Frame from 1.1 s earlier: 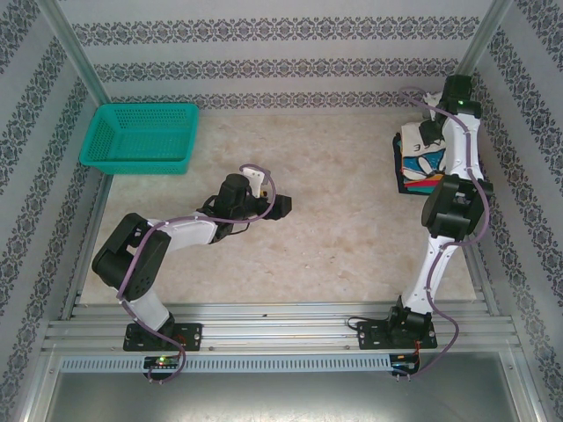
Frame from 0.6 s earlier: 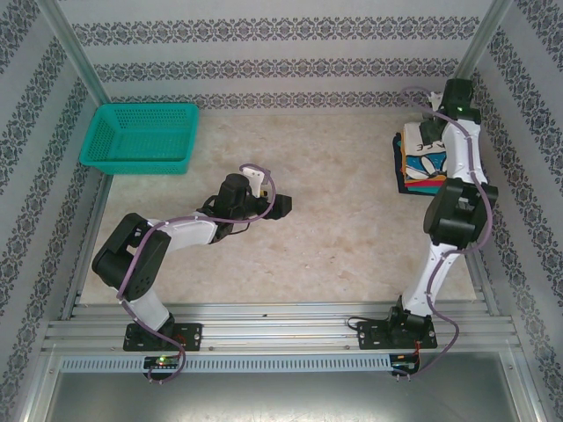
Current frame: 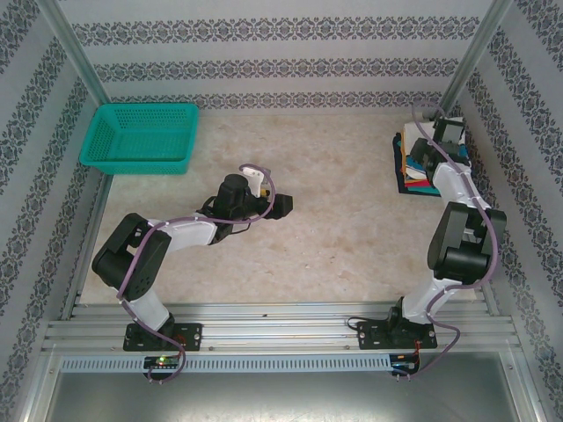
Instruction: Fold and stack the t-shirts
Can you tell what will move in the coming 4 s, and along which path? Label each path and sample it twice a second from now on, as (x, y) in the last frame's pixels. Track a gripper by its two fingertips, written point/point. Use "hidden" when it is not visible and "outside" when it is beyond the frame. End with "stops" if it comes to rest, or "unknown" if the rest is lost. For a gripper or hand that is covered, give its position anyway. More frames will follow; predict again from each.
robot's left gripper: (270, 193)/(292, 199) (269, 196)/(291, 202) (269, 195)/(291, 201) (270, 194)/(291, 200) (262, 191)/(286, 198) (198, 187)/(230, 193) (163, 211)/(194, 210) (162, 200)/(192, 199) (164, 197)/(194, 196)
robot's right gripper: (420, 148)/(430, 152) (457, 146)/(461, 154) (451, 142)/(458, 154) (431, 138)/(440, 149) (416, 141)/(432, 158) (376, 175)/(404, 181) (366, 197)/(395, 199) (364, 189)/(394, 189) (365, 189)/(394, 190)

